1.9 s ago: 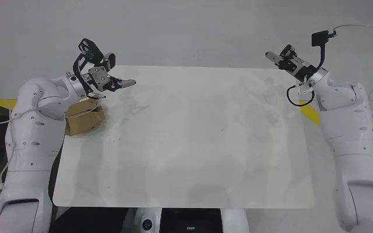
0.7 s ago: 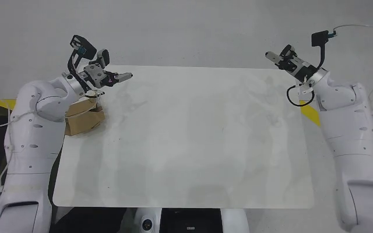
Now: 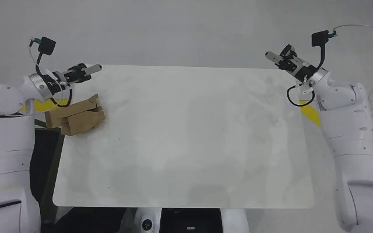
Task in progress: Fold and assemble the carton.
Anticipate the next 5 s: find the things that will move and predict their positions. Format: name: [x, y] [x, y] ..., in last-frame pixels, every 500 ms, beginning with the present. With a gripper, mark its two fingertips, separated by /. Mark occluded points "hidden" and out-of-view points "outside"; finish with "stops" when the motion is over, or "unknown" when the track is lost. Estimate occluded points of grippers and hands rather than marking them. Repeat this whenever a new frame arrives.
brown cardboard carton: [77, 115] [77, 115] [77, 115] [77, 115] [77, 115] [77, 115] [80, 113] [92, 82] [104, 51] [143, 48] [170, 72]
robot's left gripper: [88, 70]/[100, 67] [62, 71]/[65, 58] [34, 82]/[37, 61] [26, 103]/[38, 82] [35, 122]/[50, 103] [44, 126]/[59, 108] [55, 113]/[56, 111] [42, 76]/[42, 75] [65, 36]/[65, 36] [115, 27]/[115, 27] [152, 51]/[152, 51]

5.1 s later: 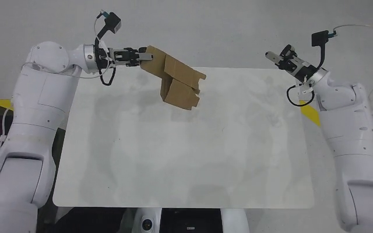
brown cardboard carton: [175, 78] [179, 104] [180, 123] [182, 129] [182, 131] [180, 132] [179, 128] [185, 101] [189, 78] [185, 74] [183, 75]
robot's left gripper: [153, 57]/[153, 57] [162, 81]/[162, 81] [166, 98]/[166, 98] [169, 102]/[169, 102] [170, 105]/[170, 105] [170, 105]/[170, 105] [164, 86]/[159, 87] [150, 78]/[145, 79] [155, 79]/[155, 75] [163, 86]/[164, 80] [170, 88]/[170, 88]
robot's right gripper: [267, 54]/[280, 48] [254, 64]/[265, 55] [213, 95]/[216, 79] [192, 120]/[191, 98] [187, 129]/[183, 111] [181, 125]/[181, 124] [182, 123]/[182, 122] [196, 86]/[196, 86] [202, 69]/[201, 69] [195, 67]/[195, 67] [195, 66]/[195, 66]

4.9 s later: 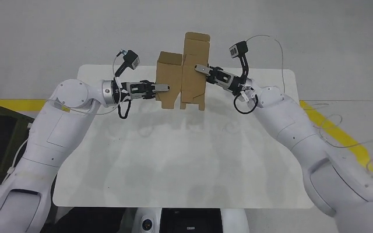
brown cardboard carton: [184, 73] [178, 83] [181, 110] [185, 132] [184, 135] [184, 136] [184, 135] [188, 114] [184, 91] [181, 90] [178, 92]
robot's left gripper: [170, 88]/[170, 87] [167, 90]/[167, 90] [163, 116]/[163, 116] [167, 135]/[167, 134] [165, 136]/[165, 136] [164, 136]/[164, 136] [164, 138]/[164, 138] [156, 120]/[154, 110] [156, 99]/[153, 81] [156, 99]/[153, 82] [152, 96]/[147, 77]
robot's right gripper: [195, 66]/[195, 66] [202, 70]/[196, 75] [220, 82]/[216, 87] [216, 110]/[212, 111] [210, 119]/[208, 118] [203, 124]/[202, 124] [202, 124]/[202, 124] [207, 107]/[207, 107] [204, 88]/[204, 88] [200, 88]/[200, 88] [197, 90]/[197, 90]

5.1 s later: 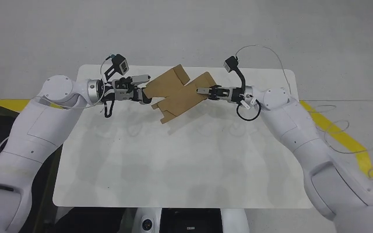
brown cardboard carton: [178, 92] [175, 94] [175, 94] [175, 94] [176, 94] [174, 94] [166, 95] [168, 105] [172, 112] [172, 115] [178, 115]
robot's left gripper: [152, 96]/[148, 76] [153, 95]/[150, 74] [153, 95]/[152, 75] [155, 93]/[156, 83] [157, 93]/[158, 89] [157, 89]/[157, 89] [156, 90]/[156, 90] [159, 103]/[159, 103] [162, 111]/[162, 111] [163, 113]/[163, 113] [164, 114]/[164, 114]
robot's right gripper: [196, 90]/[196, 90] [194, 91]/[194, 91] [194, 91]/[194, 91] [194, 91]/[194, 91] [194, 91]/[194, 91] [194, 90]/[195, 91] [207, 82]/[205, 84] [193, 94]/[188, 95] [187, 103]/[185, 102] [183, 106]/[183, 105] [179, 107]/[178, 107]

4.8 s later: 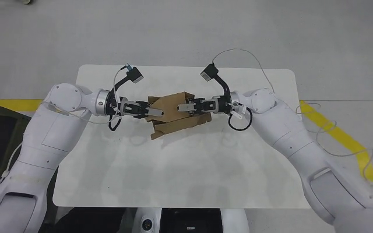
brown cardboard carton: [177, 115] [180, 115] [182, 117] [183, 117] [185, 114] [184, 110] [183, 112] [176, 116] [173, 117] stops
robot's left gripper: [164, 113]/[164, 113] [164, 115]/[164, 115] [166, 118]/[166, 118] [163, 115]/[163, 117] [159, 111]/[151, 111] [161, 110]/[148, 107] [171, 108]/[164, 107] [172, 108]/[171, 112] [164, 92]/[160, 93] [164, 92]/[160, 93] [147, 88]/[140, 87]
robot's right gripper: [179, 108]/[177, 108] [178, 109]/[176, 109] [175, 112]/[175, 112] [176, 112]/[176, 112] [177, 110]/[177, 110] [177, 106]/[177, 106] [175, 106]/[175, 106] [170, 116]/[170, 116] [166, 111]/[166, 111] stops

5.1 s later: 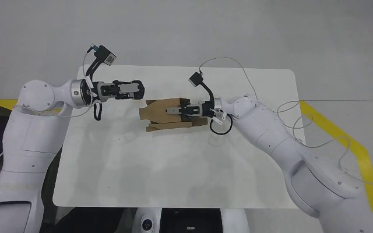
brown cardboard carton: [171, 115] [181, 110] [188, 109] [188, 112] [184, 113] [183, 112] [182, 111] [177, 114] [171, 121] stops
robot's left gripper: [144, 89]/[138, 87] [138, 91]/[134, 89] [148, 100]/[141, 99] [162, 105]/[153, 100] [164, 101]/[153, 96] [163, 99]/[150, 93] [158, 98]/[146, 92] [161, 102]/[149, 97] [161, 99]/[148, 94] [163, 102]/[151, 96] [160, 99]/[149, 94]
robot's right gripper: [166, 111]/[166, 111] [172, 107]/[172, 107] [185, 102]/[185, 102] [184, 110]/[184, 110] [177, 117]/[177, 117] [174, 120]/[174, 120] [177, 113]/[177, 113] [173, 110]/[173, 110] [165, 127]/[165, 127] [161, 129]/[161, 129] [166, 119]/[166, 118]

